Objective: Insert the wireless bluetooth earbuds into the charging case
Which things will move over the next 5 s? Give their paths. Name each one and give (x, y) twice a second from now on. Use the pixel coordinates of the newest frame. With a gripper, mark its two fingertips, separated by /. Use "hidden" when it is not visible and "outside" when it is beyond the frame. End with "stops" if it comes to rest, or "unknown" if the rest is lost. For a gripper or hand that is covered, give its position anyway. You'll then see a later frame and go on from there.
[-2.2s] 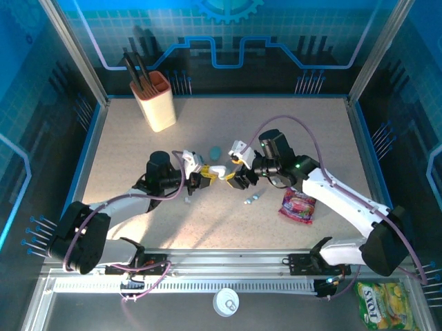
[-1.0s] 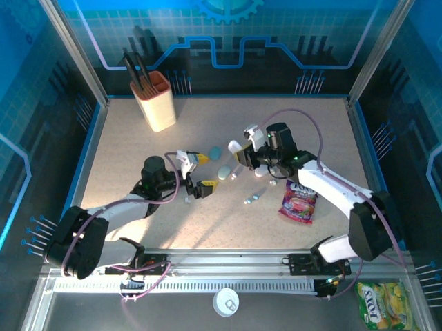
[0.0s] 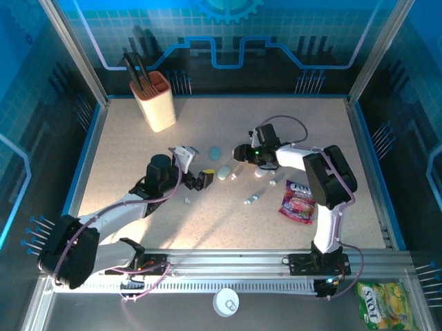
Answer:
mint green charging case: (224, 172) hidden hidden hidden hidden (231, 173) (231, 173) (232, 172) (234, 168) (238, 161) (241, 157)
robot's left gripper: (195, 157)/(213, 171) (202, 158)/(222, 170) (213, 162)/(231, 173) (217, 171)/(227, 177) (217, 171)/(224, 177) (227, 173)/(231, 180) (232, 171)/(236, 179) (232, 171)/(236, 179) (231, 166)/(237, 180) (226, 155)/(239, 175) (237, 149)/(244, 168)
robot's right gripper: (236, 156)/(247, 158) (251, 155)/(267, 153) (265, 161)/(282, 158) (266, 161)/(282, 158) (269, 161)/(284, 160) (255, 165)/(267, 166) (237, 173)/(246, 175) (235, 171)/(240, 173) (235, 170)/(238, 171) (244, 158)/(246, 160) (247, 155)/(247, 158)

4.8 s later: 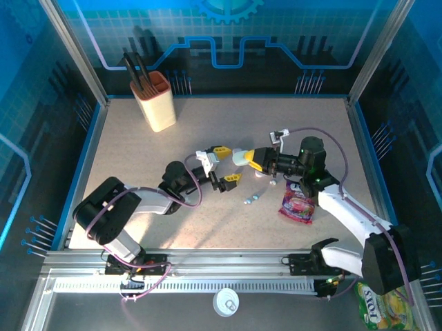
mint green charging case: (241, 158) (242, 156) (242, 154) (242, 154) (242, 156) (241, 159) (237, 163) (233, 167) (233, 167) (232, 165) (230, 163)
robot's left gripper: (232, 152)/(241, 173) (240, 150)/(246, 165) (243, 151)/(247, 163) (244, 151)/(248, 163) (245, 154)/(247, 163) (238, 160)/(240, 168) (234, 167)/(236, 175) (234, 168)/(235, 176) (234, 169)/(235, 177) (232, 167)/(233, 175) (231, 165)/(233, 173)
robot's right gripper: (246, 156)/(247, 159) (248, 153)/(247, 156) (248, 153)/(247, 156) (248, 153)/(247, 156) (248, 152)/(247, 158) (260, 148)/(267, 150) (241, 174)/(252, 158) (236, 175)/(247, 157) (242, 159)/(255, 145) (266, 149)/(280, 144) (277, 164)/(287, 169)

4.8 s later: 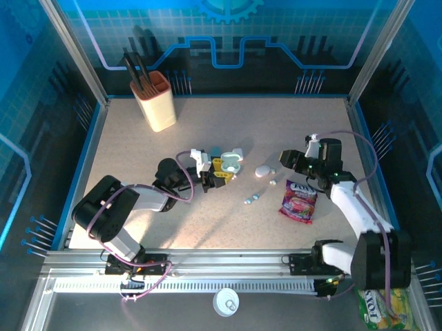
mint green charging case: (231, 163) (230, 163) (230, 163) (227, 163) (221, 161) (201, 152) (200, 152) (201, 153) (201, 153) (201, 154) (207, 157)
mint green earbud: (273, 182) (273, 182) (273, 182) hidden hidden hidden (265, 187) hidden hidden hidden (242, 183)
robot's left gripper: (231, 165)/(233, 173) (231, 166)/(232, 174) (230, 166)/(232, 174) (229, 166)/(230, 174) (223, 165)/(225, 172) (203, 156)/(206, 162) (202, 156)/(205, 162) (202, 156)/(205, 163) (202, 157)/(205, 163) (202, 157)/(205, 164) (208, 160)/(210, 167)
robot's right gripper: (282, 156)/(292, 159) (271, 168)/(281, 173) (264, 177)/(275, 181) (258, 184)/(269, 186) (253, 186)/(265, 188) (257, 180)/(270, 176) (258, 182)/(266, 179) (261, 184)/(267, 181) (262, 185)/(266, 182) (259, 183)/(264, 182) (247, 175)/(252, 174)

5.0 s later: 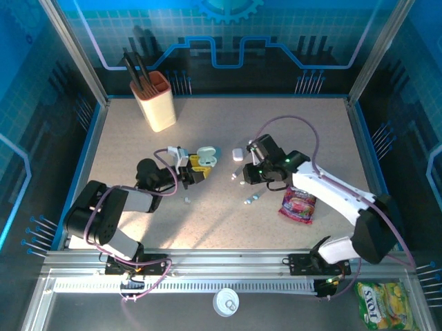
mint green earbud: (242, 183) hidden hidden (239, 181) hidden hidden hidden hidden hidden hidden (204, 162)
robot's right gripper: (247, 175)/(252, 174) (244, 174)/(253, 173) (236, 177)/(247, 174) (227, 177)/(238, 176) (229, 180)/(240, 179) (232, 185)/(240, 184) (236, 185)/(240, 184) (239, 175)/(242, 174) (214, 161)/(217, 159) (203, 161)/(205, 159) (203, 161)/(206, 158)

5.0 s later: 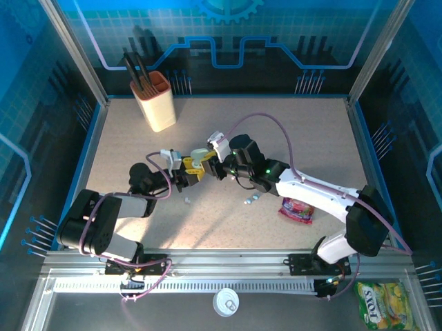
mint green earbud: hidden hidden hidden (273, 171) (272, 172) (268, 176) hidden hidden (266, 181) stops
robot's right gripper: (203, 161)/(206, 158) (210, 158)/(221, 149) (263, 158)/(278, 157) (275, 163)/(282, 165) (273, 164)/(276, 165) (273, 173)/(276, 174) (265, 180)/(269, 180) (260, 178)/(266, 175) stops

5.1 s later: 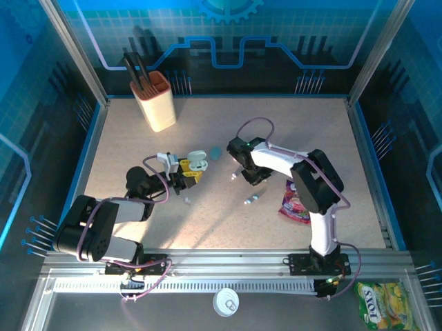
mint green charging case: (198, 161) (205, 159) (213, 157) (214, 156) (214, 155) (213, 154) (212, 154) (211, 155) (209, 158) stops
mint green earbud: (202, 164) hidden hidden hidden hidden hidden hidden hidden (214, 160) (212, 160) hidden
mint green earbud: (264, 180) hidden hidden hidden hidden hidden hidden hidden (206, 162) (204, 163) hidden
robot's left gripper: (199, 164)/(202, 171) (209, 163)/(212, 170) (216, 158)/(220, 166) (216, 157)/(219, 164) (215, 158)/(219, 165) (214, 156)/(218, 163) (213, 156)/(218, 163) (213, 157)/(217, 164) (209, 162)/(213, 169) (207, 160)/(211, 167) (205, 159)/(210, 166)
robot's right gripper: (261, 179)/(264, 177) (239, 163)/(242, 162) (212, 158)/(214, 156) (207, 159)/(210, 157) (209, 158)/(212, 157) (209, 159)/(212, 157) (209, 158)/(215, 156) (213, 154)/(218, 151) (205, 138)/(215, 134) (203, 144)/(217, 136) (216, 154)/(239, 142)

